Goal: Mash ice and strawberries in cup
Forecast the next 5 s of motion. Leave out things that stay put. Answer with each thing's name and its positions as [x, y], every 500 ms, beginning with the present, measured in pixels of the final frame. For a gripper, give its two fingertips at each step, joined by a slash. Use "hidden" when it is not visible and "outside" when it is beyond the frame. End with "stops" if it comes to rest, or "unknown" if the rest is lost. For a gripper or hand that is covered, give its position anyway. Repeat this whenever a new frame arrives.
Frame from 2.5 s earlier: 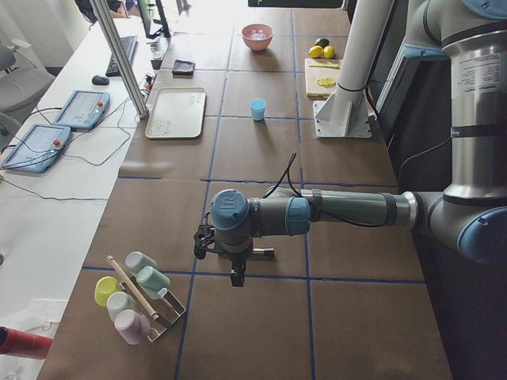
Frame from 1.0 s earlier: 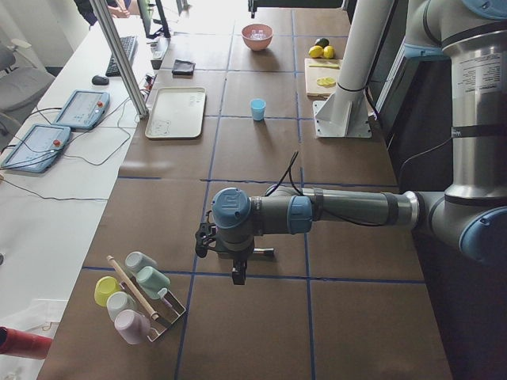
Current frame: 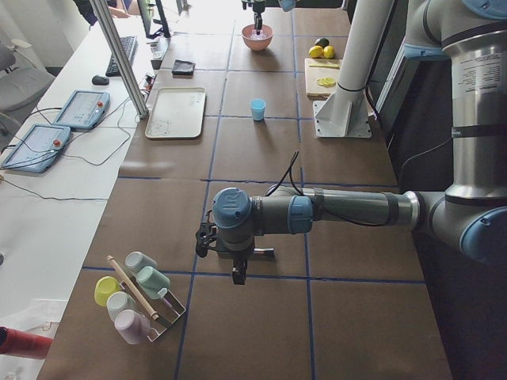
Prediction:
clear ice cube: [259, 37] [259, 37] [259, 37] [259, 37] [259, 37] [254, 34] [248, 34] [241, 48] [246, 67] [252, 86] [257, 103]
robot's right gripper: [257, 34]/[255, 28] [258, 36]/[256, 31] [258, 37]/[256, 32] [258, 38]/[257, 33] [258, 37]/[257, 35] [256, 35]/[255, 33] [246, 31]/[245, 30] [239, 50]/[238, 48] [245, 80]/[245, 78] [252, 101]/[252, 98] [255, 102]/[255, 99]

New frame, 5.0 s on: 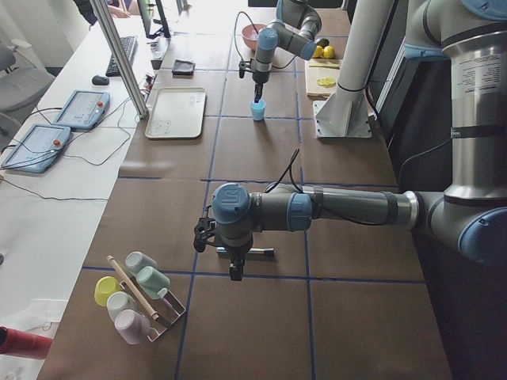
robot's right gripper: [255, 102]/[255, 99] [256, 102]/[256, 98] [257, 103]/[257, 92] [256, 96]/[255, 85] [248, 67]/[246, 57] [248, 43]/[245, 34] [259, 34]/[255, 26] [264, 33]/[261, 25] [264, 34]/[261, 26] stops

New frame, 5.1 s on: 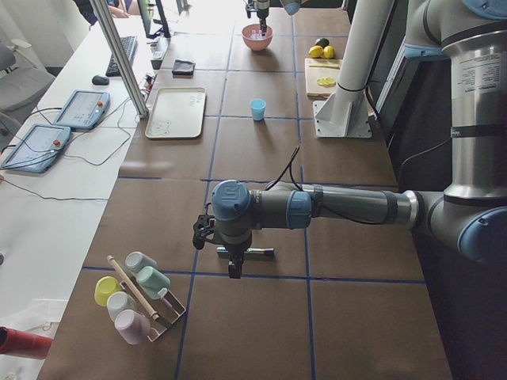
robot's right gripper: [262, 35]/[261, 29] [261, 32]/[260, 30] [257, 27]/[256, 25] [245, 32]/[244, 30] [244, 54]/[244, 52] [253, 78]/[253, 76] [257, 98]/[257, 95] [258, 103]/[258, 100] [257, 104]/[258, 96] [253, 98]/[255, 86] [245, 72]/[244, 60]

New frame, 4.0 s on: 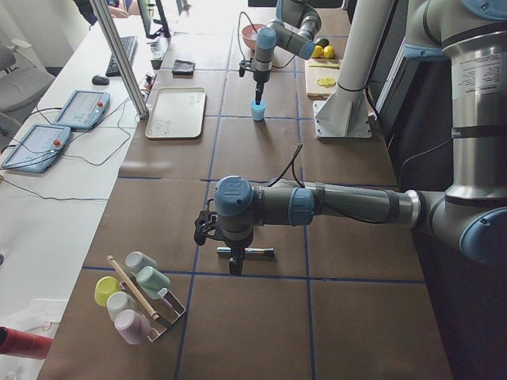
robot's right gripper: [257, 104]/[258, 96] [253, 98]/[255, 86] [245, 72]/[244, 61] [247, 39]/[243, 29] [255, 27]/[251, 18] [254, 30]/[251, 22] [254, 32]/[252, 25] [254, 34]/[252, 27] stops

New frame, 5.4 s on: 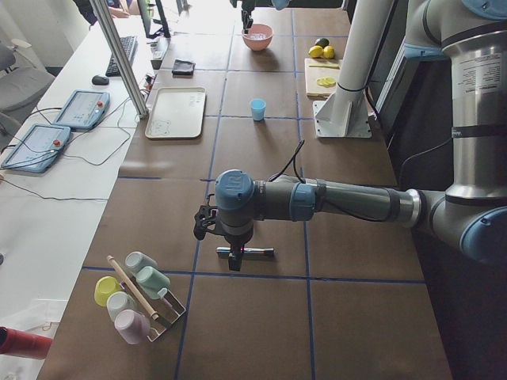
robot's left gripper: [238, 265]/[243, 237] [238, 265]/[243, 237] [238, 265]/[243, 236] [238, 265]/[243, 236] [239, 265]/[243, 236] [239, 265]/[244, 237] [239, 266]/[244, 237] [240, 264]/[245, 236] [238, 265]/[243, 237] [217, 259]/[225, 231] [208, 257]/[217, 230]
robot's right gripper: [245, 33]/[243, 31] [237, 46]/[236, 44] [241, 69]/[240, 67] [247, 94]/[246, 90] [252, 100]/[251, 97] [257, 103]/[257, 100] [259, 106]/[259, 98] [252, 96]/[251, 84] [229, 63]/[228, 53] [226, 27]/[222, 19] [242, 4]/outside

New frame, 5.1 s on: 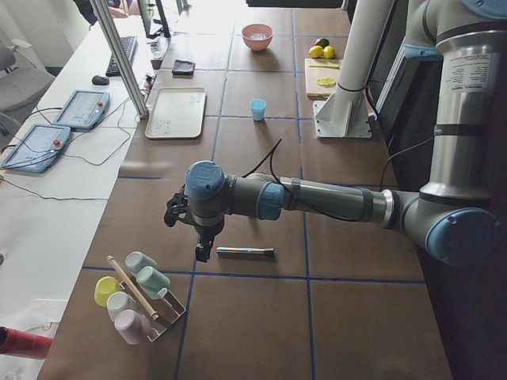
red strawberry: hidden hidden hidden [251, 212] [251, 212] [251, 212] [251, 211] [247, 199] [239, 171] [248, 143] [256, 115]
robot's left gripper: [207, 257]/[217, 230] [206, 248]/[218, 222] [224, 229]/[231, 207] [238, 220]/[242, 200] [248, 218]/[251, 198] [249, 217]/[251, 202] [250, 215]/[251, 209] [247, 205]/[248, 199] [238, 173]/[239, 167] [248, 128]/[248, 123] [258, 105]/[258, 101]
robot's right gripper: [246, 2]/outside outside stops

